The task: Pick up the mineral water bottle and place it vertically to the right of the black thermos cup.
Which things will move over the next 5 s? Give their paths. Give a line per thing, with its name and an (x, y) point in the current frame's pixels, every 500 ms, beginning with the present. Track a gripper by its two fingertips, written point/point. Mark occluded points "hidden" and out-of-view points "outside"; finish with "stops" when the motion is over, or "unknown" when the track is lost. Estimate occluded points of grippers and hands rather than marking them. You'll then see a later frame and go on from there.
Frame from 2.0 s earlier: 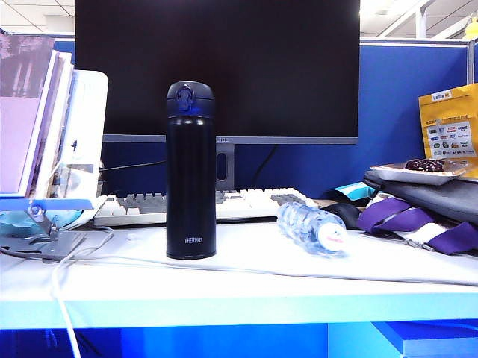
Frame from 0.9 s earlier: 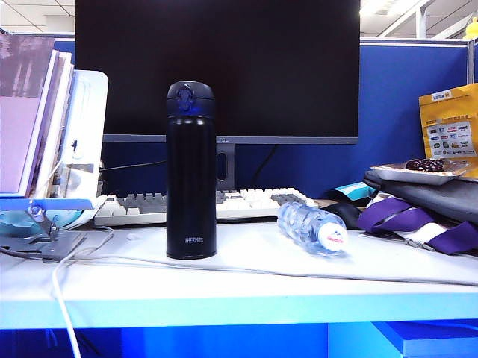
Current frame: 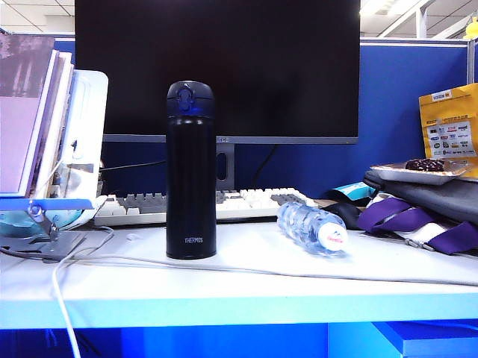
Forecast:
clear mineral water bottle: (311, 227) (311, 227) (311, 227) (311, 227) (311, 227) (311, 227) (311, 227) (311, 227) (313, 222) (348, 181) (388, 128)
robot's right gripper: outside (311, 60)/(353, 113) (315, 168)/(371, 187) (301, 191)/(354, 205) (294, 216)/(346, 229) (294, 226)/(347, 238) (294, 241)/(348, 252) (301, 234)/(339, 241) (305, 233)/(335, 239) (310, 163)/(337, 167) (402, 129)/(427, 119)

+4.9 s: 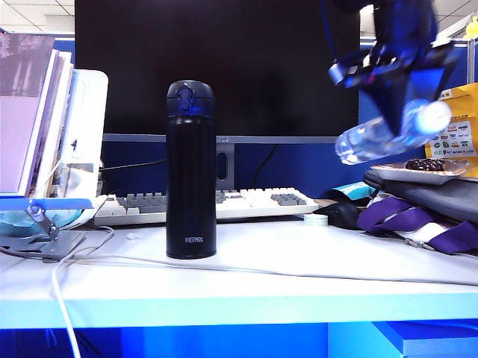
clear mineral water bottle: (390, 134) (378, 91) (374, 47) (364, 30) (355, 27) (340, 18) (307, 5) (271, 1) hidden hidden hidden
robot's right gripper: (398, 134)/(423, 123) (389, 90)/(416, 83) (380, 40)/(409, 37) (369, 20)/(399, 22) (364, 13)/(394, 18) (351, 1)/(381, 11) outside outside outside outside outside

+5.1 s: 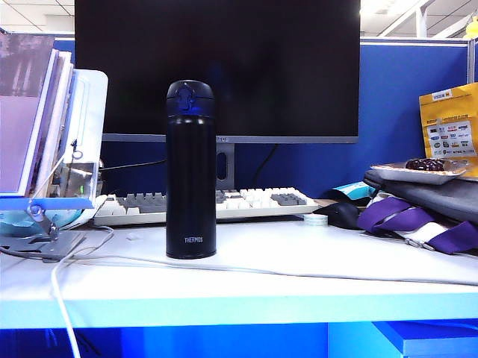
clear mineral water bottle: hidden hidden hidden hidden hidden (240, 0) hidden hidden (252, 0) hidden hidden

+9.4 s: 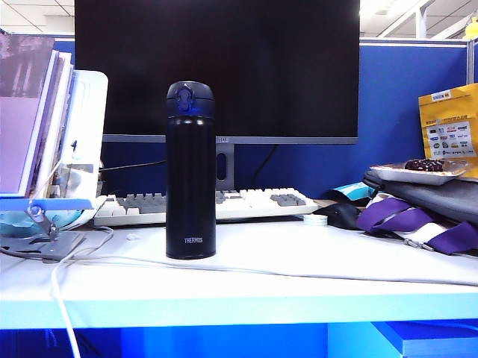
clear mineral water bottle: hidden hidden (314, 9) (284, 55) (268, 112) (254, 166) (249, 186) (248, 191) stops
robot's right gripper: outside outside outside (242, 5)/(263, 17) (236, 70)/(257, 78) (229, 125)/(249, 132) (224, 151)/(245, 157) (213, 137)/(248, 149) (213, 90)/(247, 106) outside outside

